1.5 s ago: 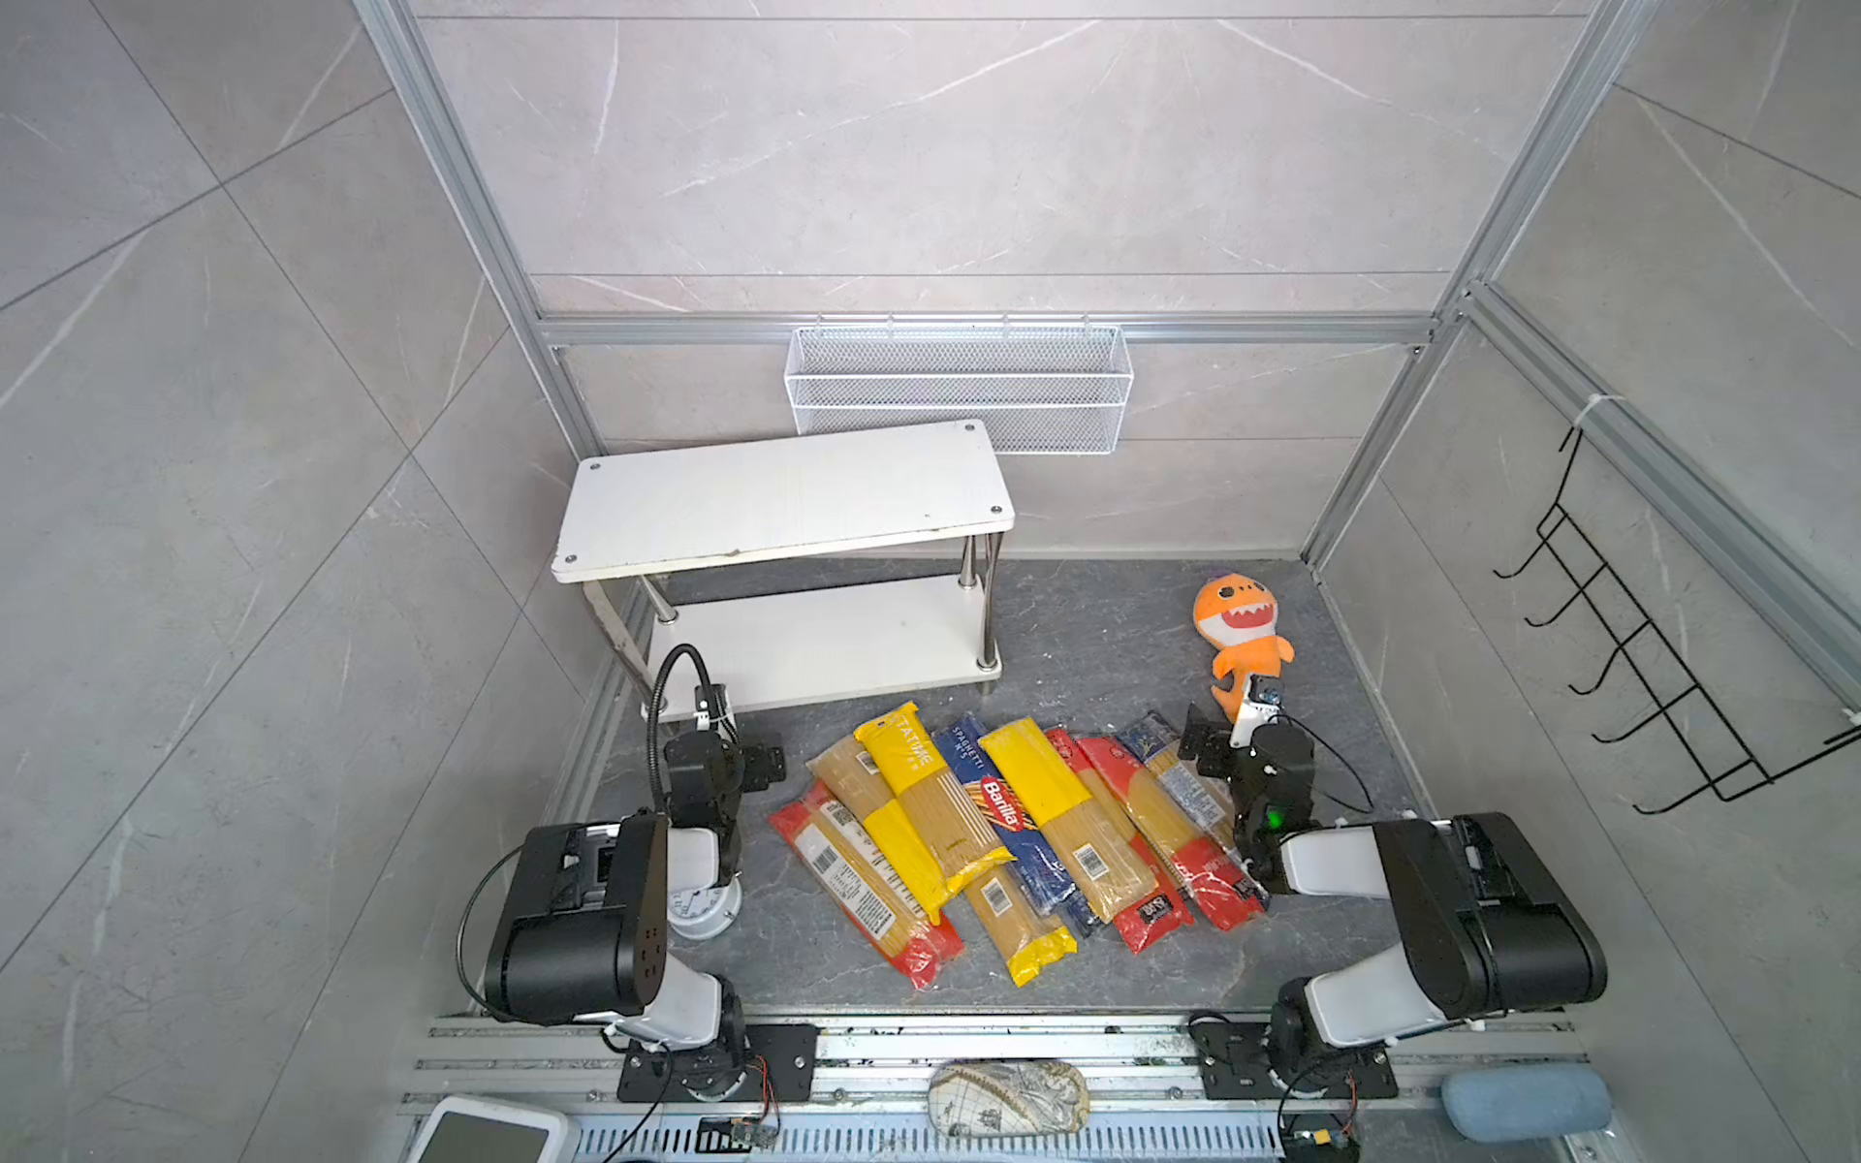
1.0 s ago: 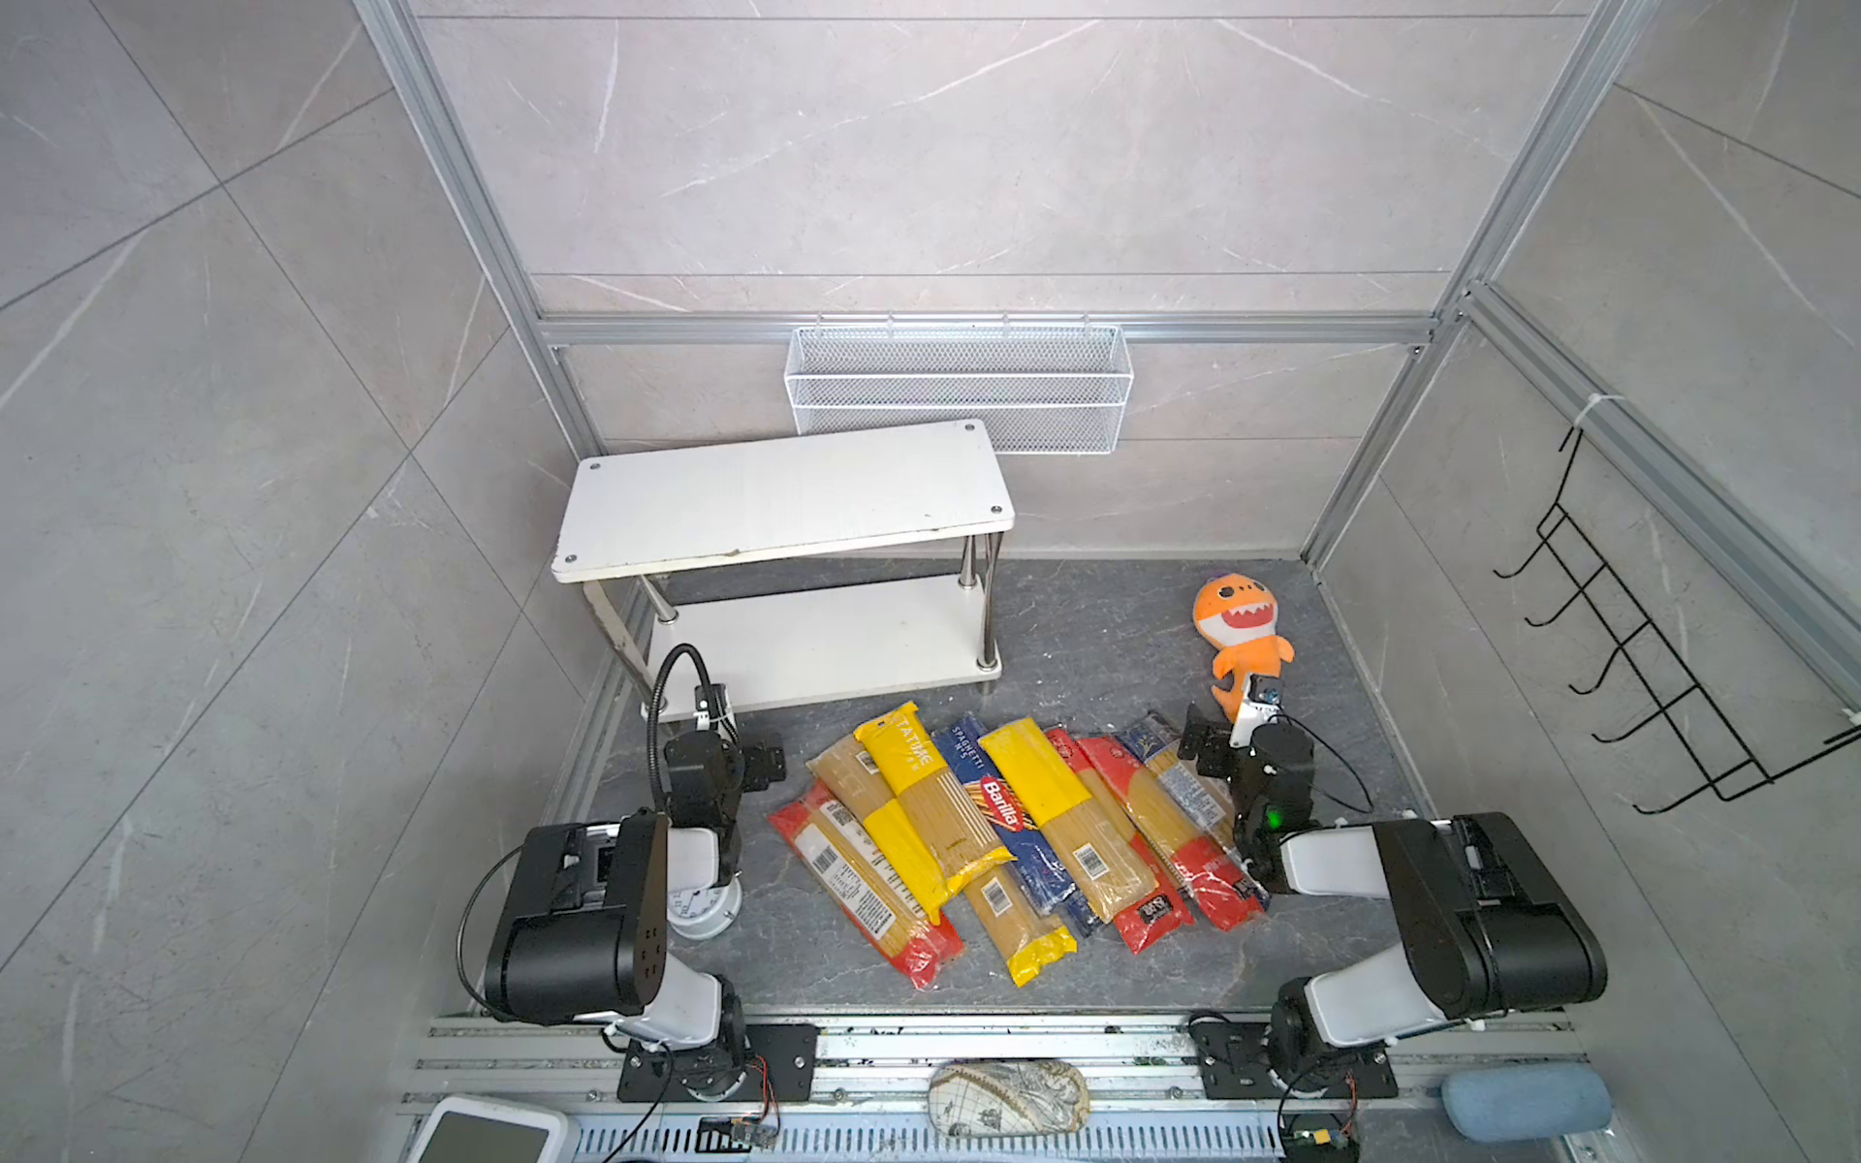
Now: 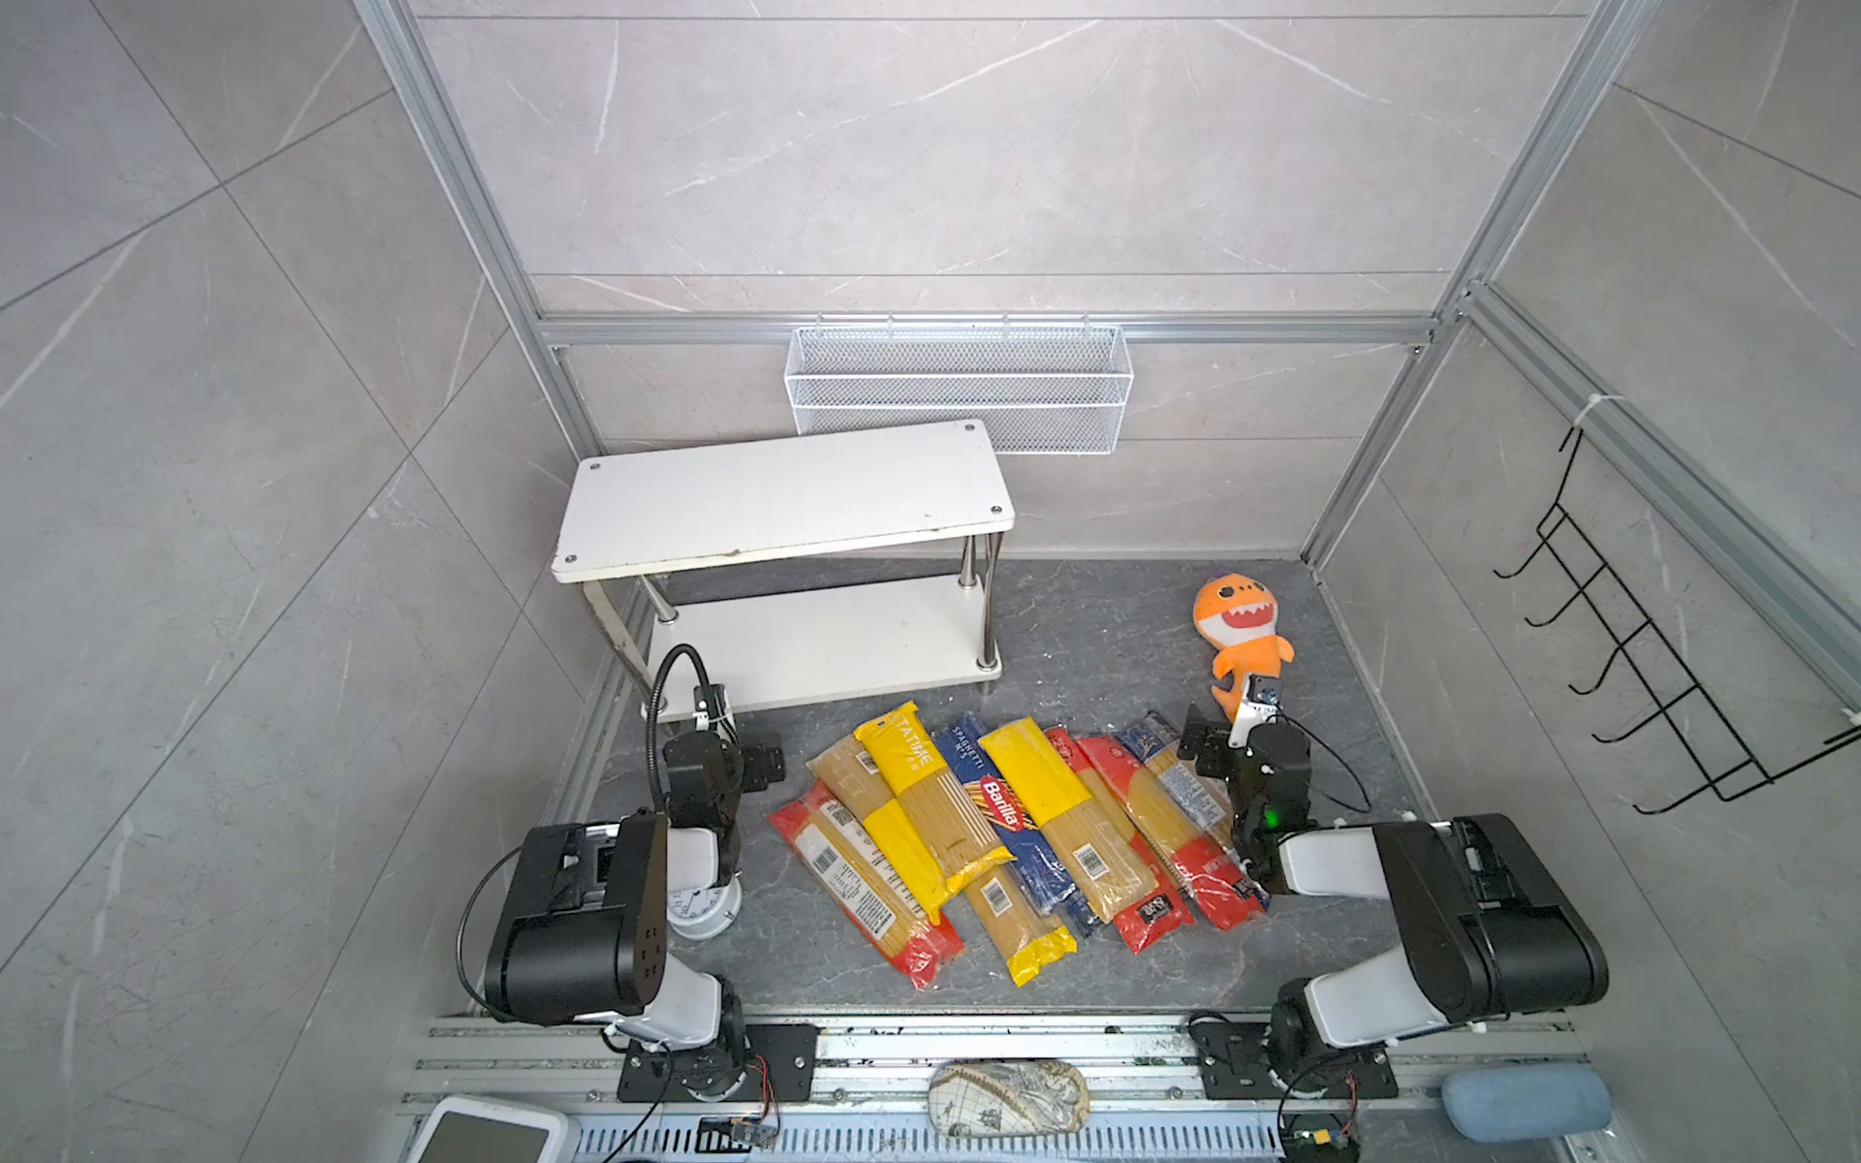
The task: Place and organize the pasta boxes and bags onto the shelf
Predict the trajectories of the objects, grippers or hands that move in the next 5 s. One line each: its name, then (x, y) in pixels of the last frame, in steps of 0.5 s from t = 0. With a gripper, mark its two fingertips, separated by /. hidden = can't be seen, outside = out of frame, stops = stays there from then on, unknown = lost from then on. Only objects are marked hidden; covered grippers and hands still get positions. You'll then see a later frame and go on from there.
yellow-topped spaghetti bag: (1067, 820) (1067, 820) (1067, 820) (1067, 820) (1067, 820) (1067, 820) (1067, 820) (1061, 817) (1064, 815) (1071, 821) (1077, 781)
robot's left gripper: (702, 734)/(772, 728) (706, 714)/(779, 708) (752, 708)/(834, 706) (831, 766)/(912, 775) (906, 774)/(987, 795) (870, 781)/(953, 796) (855, 790)/(938, 808) (830, 801)/(914, 815) (799, 804)/(885, 814) stops
robot's right gripper: (1191, 708)/(1263, 718) (1192, 697)/(1267, 707) (1205, 680)/(1282, 707) (1153, 759)/(1226, 771) (1105, 818)/(1173, 820) (1062, 849)/(1134, 836) (1048, 848)/(1116, 831) (1056, 839)/(1087, 832) stops

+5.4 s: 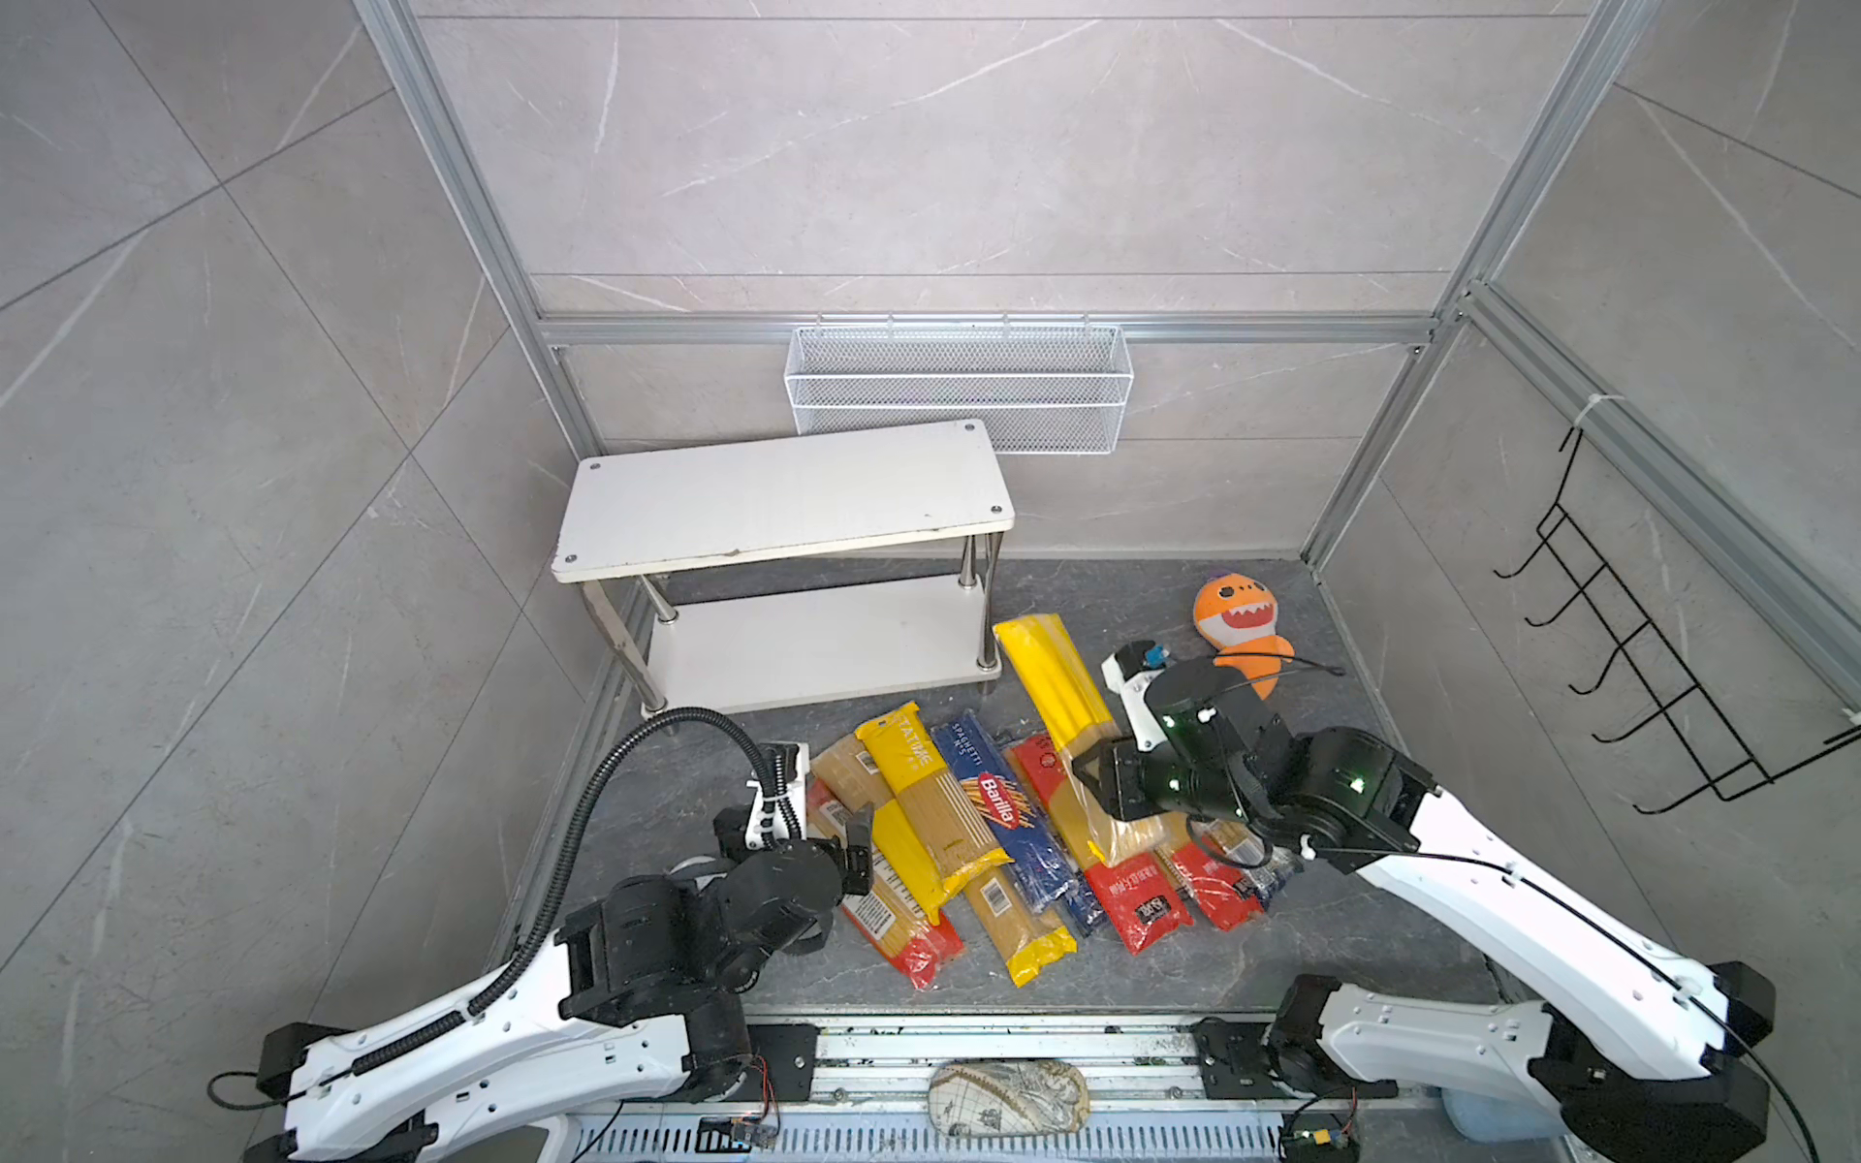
yellow-topped spaghetti bag: (1082, 739) (1006, 547) (983, 436) (957, 436) (959, 454) (961, 471) stops
robot's left gripper: (781, 803)/(870, 809) (776, 787)/(868, 794) (763, 796)/(855, 802) (751, 805)/(842, 809) (748, 807)/(839, 811) (740, 809)/(831, 810) (771, 816)/(861, 817) (855, 843)/(939, 843) (897, 839)/(970, 817) (917, 833)/(980, 808) (934, 825)/(953, 816)
robot's right gripper: (1075, 767)/(1103, 761) (1003, 579)/(1035, 573) (973, 469)/(1003, 467) (951, 469)/(980, 466) (947, 458)/(991, 454) (941, 453)/(1002, 447) (1070, 515)/(1139, 509) (1101, 772)/(1176, 762) (1127, 800)/(1200, 794) (1134, 810)/(1208, 804) (1137, 813)/(1211, 807)

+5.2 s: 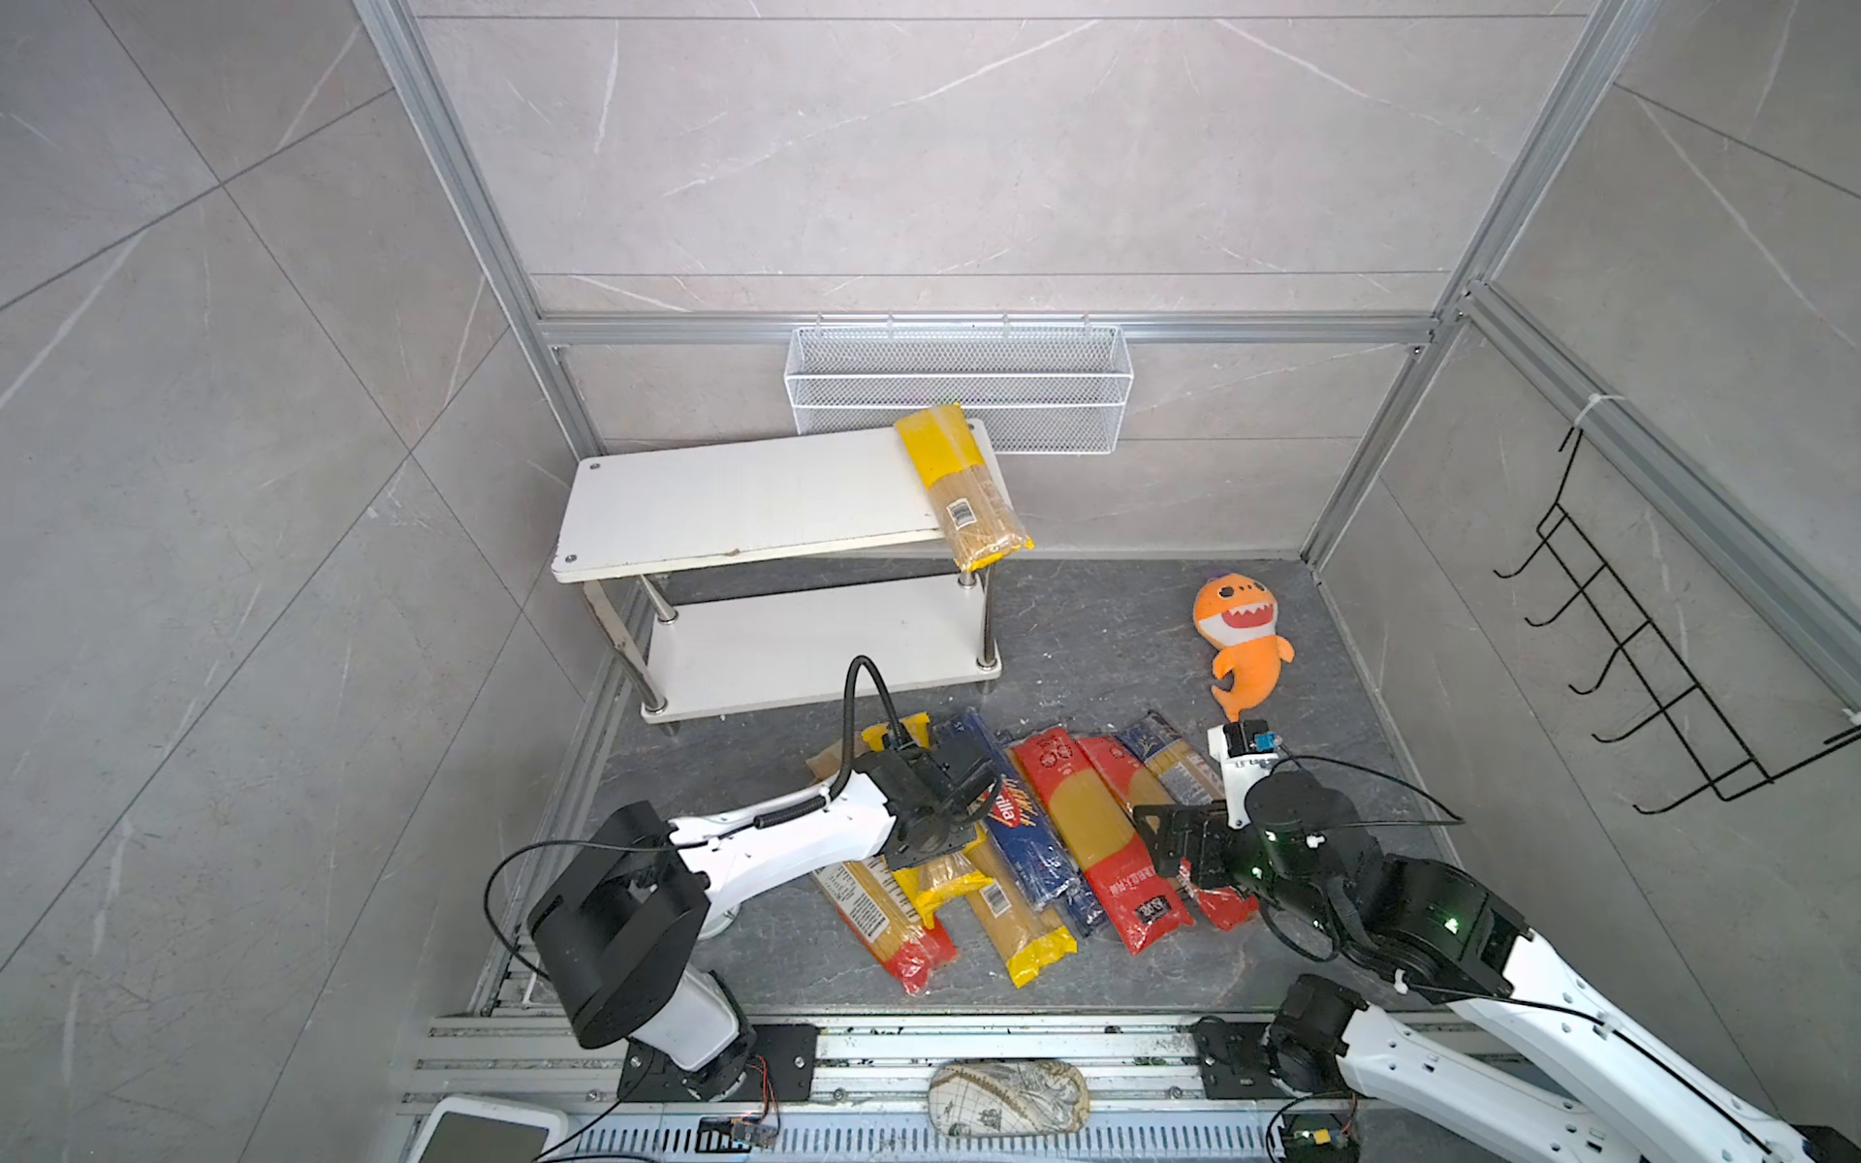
spaghetti bag with yellow ends: (922, 811) (878, 808) (829, 750) (901, 584) (882, 492) stops
robot's left gripper: (924, 838)/(944, 830) (876, 842)/(900, 835) (826, 794)/(851, 787) (889, 629)/(917, 622) (876, 532)/(898, 521) (886, 510)/(905, 498) (873, 503)/(908, 479) (869, 489)/(907, 461) (818, 586)/(871, 554) (799, 826)/(852, 788) (823, 922)/(882, 884)
robot's right gripper: (1135, 813)/(1209, 807) (1126, 811)/(1200, 804) (1127, 800)/(1201, 794) (1130, 792)/(1203, 786) (1135, 782)/(1212, 779) (1135, 776)/(1216, 774) (1140, 775)/(1221, 774) (1150, 779)/(1231, 778) (1150, 785)/(1230, 783) (1139, 794)/(1218, 793) (1129, 806)/(1208, 806)

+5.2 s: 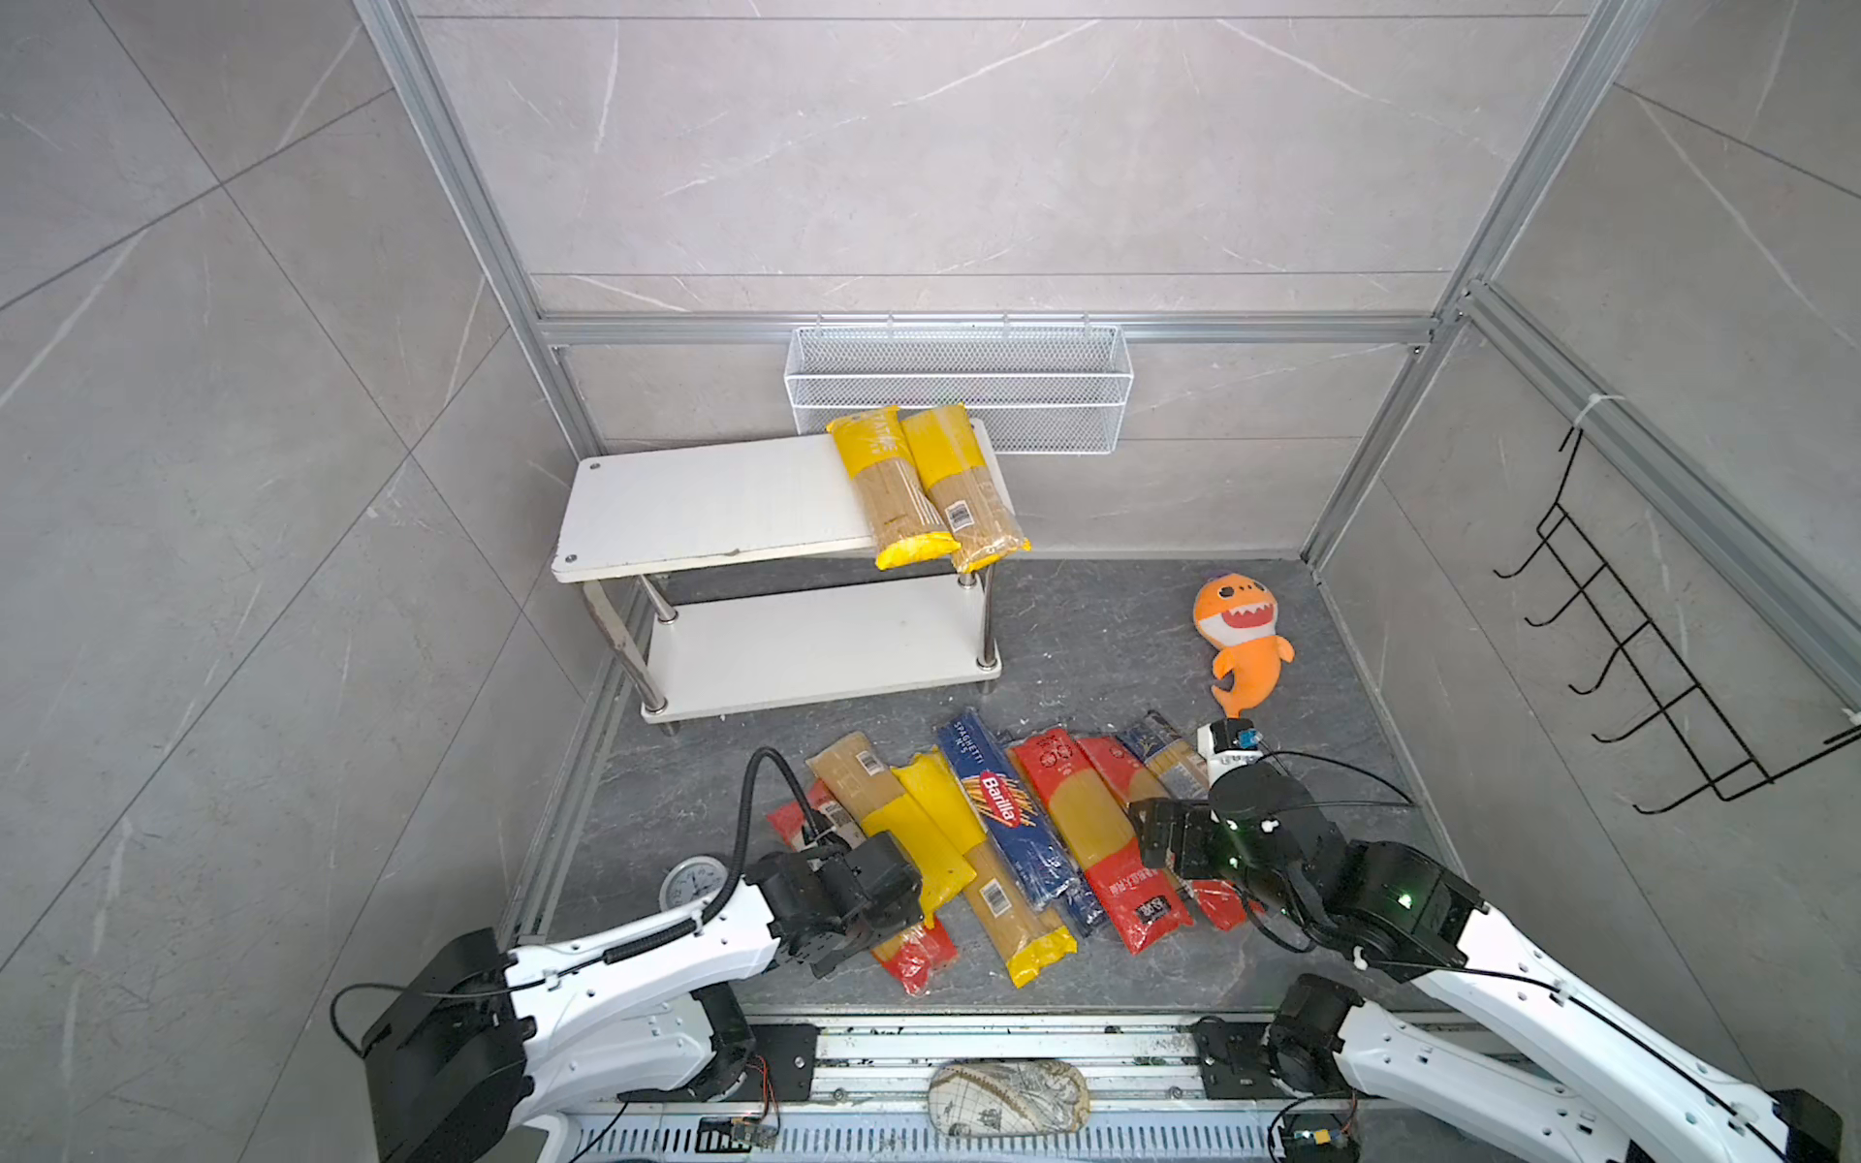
spaghetti bag with red ends: (861, 887) (861, 887) (862, 888) (852, 897) (809, 894) (785, 884) (781, 860) (770, 817) (777, 715) (785, 575) (785, 472)
robot's left gripper: (843, 937)/(905, 900) (860, 938)/(921, 900) (866, 939)/(907, 913) (860, 947)/(882, 930) (804, 927)/(825, 916) (777, 921)/(798, 914) (770, 896)/(791, 891) (753, 862)/(774, 858) (762, 778)/(784, 777) (823, 586)/(850, 583) (784, 502)/(803, 491)
robot's right gripper: (1131, 810)/(1209, 810) (1136, 818)/(1215, 818) (1143, 817)/(1220, 818) (1130, 822)/(1205, 821) (1110, 821)/(1184, 819) (1101, 820)/(1173, 817) (1091, 811)/(1164, 809) (1077, 787)/(1150, 785) (1067, 766)/(1139, 763) (1072, 745)/(1148, 741) (1092, 737)/(1173, 735)

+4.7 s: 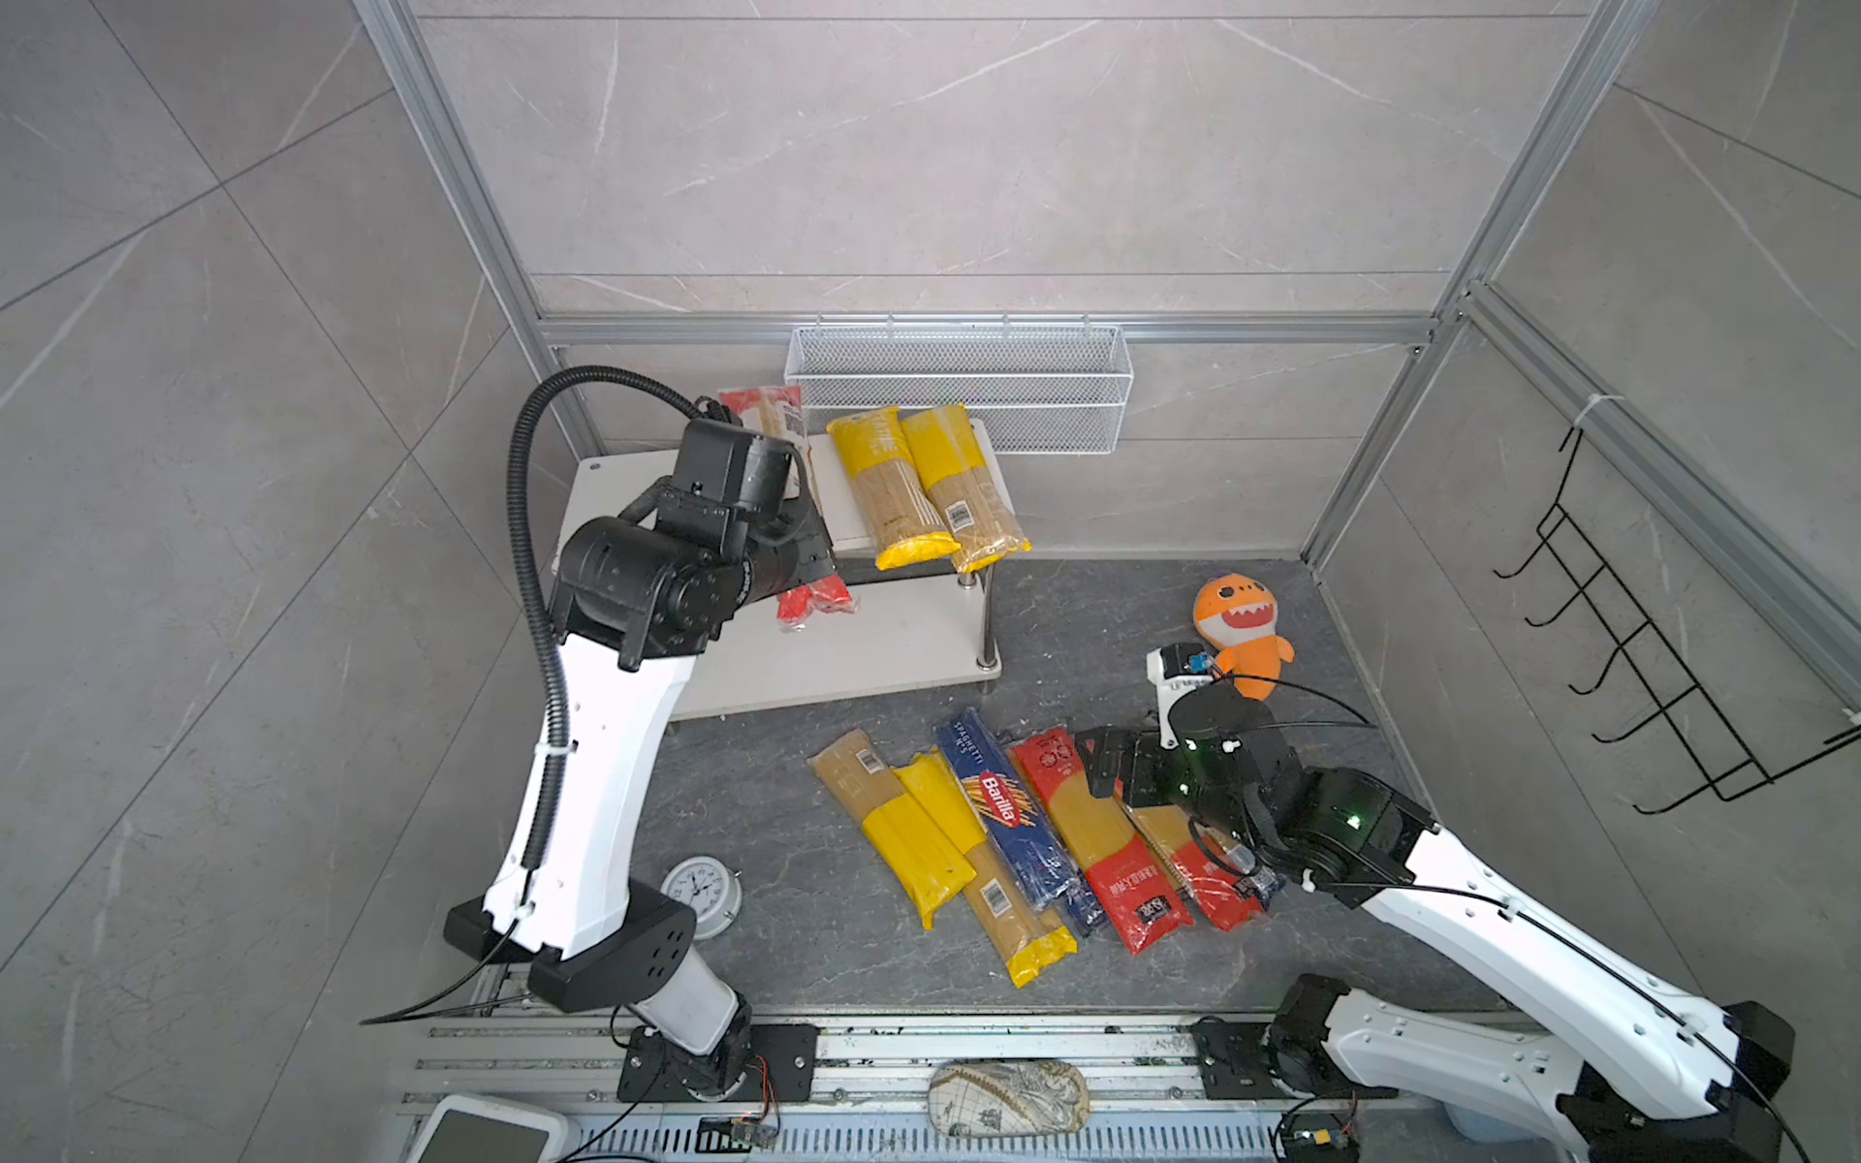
robot's left gripper: (791, 546)/(814, 538) (776, 509)/(793, 497) (807, 508)/(823, 496) (803, 507)/(843, 474) (802, 508)/(825, 490) (777, 523)/(830, 481) (724, 626)/(787, 580) (724, 828)/(785, 778) (764, 877)/(817, 825) (846, 876)/(907, 839) (887, 856)/(947, 822)
robot's right gripper: (1078, 738)/(1155, 735) (1103, 733)/(1185, 733) (1105, 735)/(1187, 735) (1108, 737)/(1190, 737) (1113, 741)/(1196, 740) (1118, 745)/(1201, 745) (1128, 750)/(1212, 750) (1134, 790)/(1214, 792) (1131, 811)/(1210, 815) (1135, 812)/(1214, 817) (1149, 816)/(1229, 821)

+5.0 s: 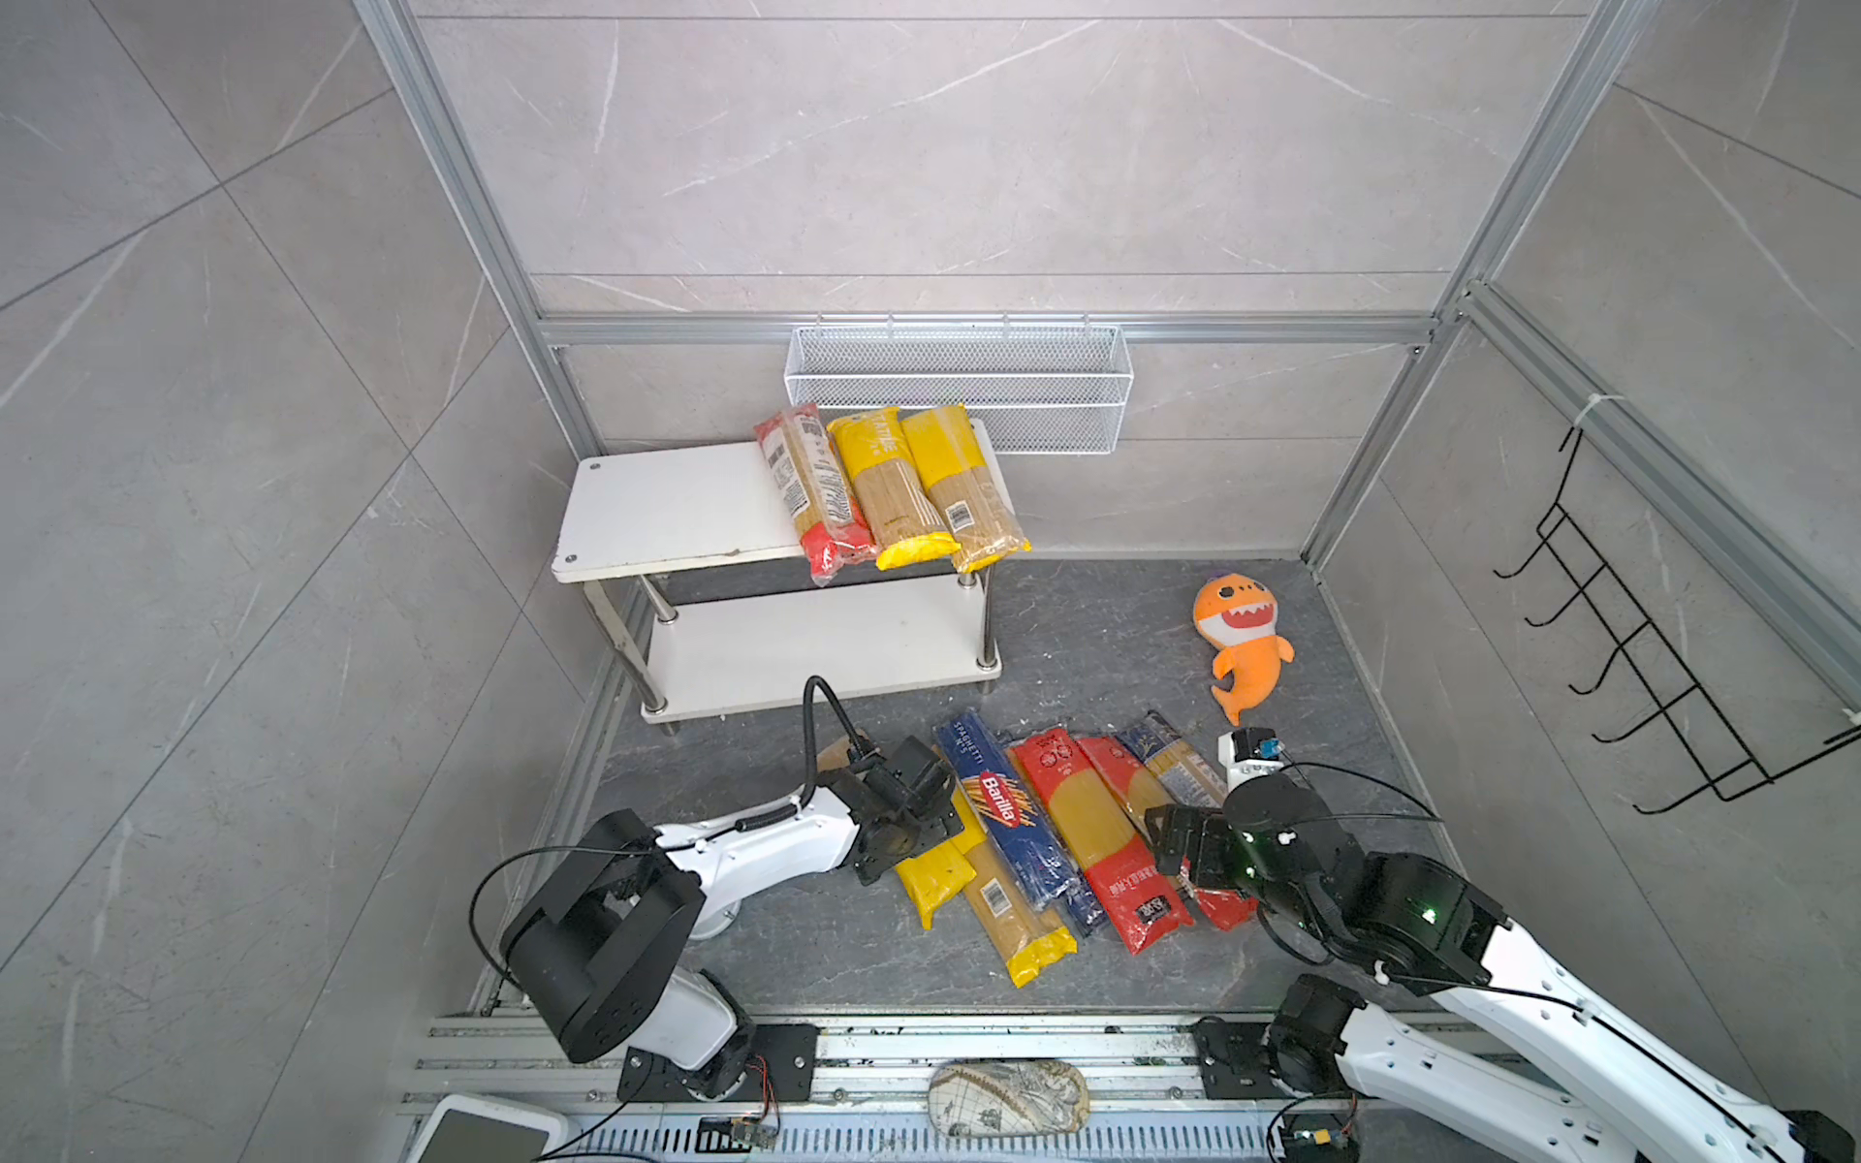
half-yellow spaghetti bag: (890, 826) (890, 826) (887, 832) (887, 834) (899, 810) (908, 796) (865, 849) (791, 895) (723, 867) (714, 741) (722, 578)
robot's left gripper: (887, 855)/(947, 820) (888, 864)/(948, 829) (863, 892)/(923, 854) (861, 895)/(922, 860) (875, 857)/(934, 828) (902, 828)/(922, 816) (879, 873)/(902, 862) (785, 926)/(811, 915) (717, 905)/(746, 893) (713, 776)/(744, 766) (740, 588)/(771, 576)
robot's right gripper: (1148, 816)/(1227, 821) (1155, 819)/(1234, 823) (1155, 821)/(1234, 824) (1154, 821)/(1233, 824) (1146, 821)/(1225, 824) (1137, 819)/(1214, 821) (1123, 819)/(1199, 820) (1106, 818)/(1179, 818) (1099, 814)/(1171, 814) (1096, 811)/(1168, 810) (1099, 799)/(1172, 798)

